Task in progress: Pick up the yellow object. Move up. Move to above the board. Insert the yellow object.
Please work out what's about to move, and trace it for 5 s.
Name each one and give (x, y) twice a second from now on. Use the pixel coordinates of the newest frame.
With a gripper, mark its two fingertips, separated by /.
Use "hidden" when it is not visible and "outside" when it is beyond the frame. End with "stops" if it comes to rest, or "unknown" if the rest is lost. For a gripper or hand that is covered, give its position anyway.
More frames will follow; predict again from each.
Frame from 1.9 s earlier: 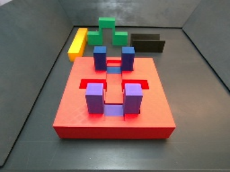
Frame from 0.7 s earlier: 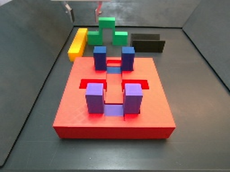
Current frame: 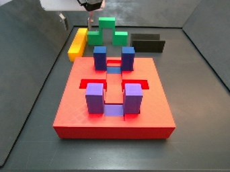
gripper: (89, 29)/(67, 29) (89, 37)/(68, 36) (88, 37)/(68, 37) (87, 40)/(67, 39) (87, 44)/(66, 42) (86, 47)/(66, 45) (86, 47)/(66, 45) (82, 46)/(70, 44) (82, 45)/(73, 44) (83, 46)/(74, 45) (84, 45)/(75, 45)

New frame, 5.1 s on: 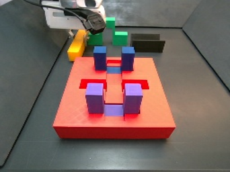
yellow bar: (78, 43) (77, 24) hidden hidden hidden hidden hidden (131, 14) (124, 34) (119, 49) (119, 58)
gripper: (85, 45)/(75, 44) (82, 27)/(72, 27) outside outside outside outside outside (137, 15)/(116, 14) (133, 38)/(115, 38) (124, 50)/(106, 49) (124, 59)/(106, 58)

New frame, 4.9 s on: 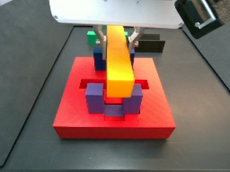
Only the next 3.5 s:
yellow bar: (118, 57) (123, 60) (117, 62) (114, 65) (115, 70) (117, 75) (117, 80) (117, 85)
gripper: (125, 57)/(106, 57) (128, 60)/(111, 60) (129, 63)/(111, 62) (120, 63)/(103, 62) (122, 71)/(105, 69) (125, 72)/(108, 71) (124, 80)/(108, 79) (122, 83)/(107, 82)

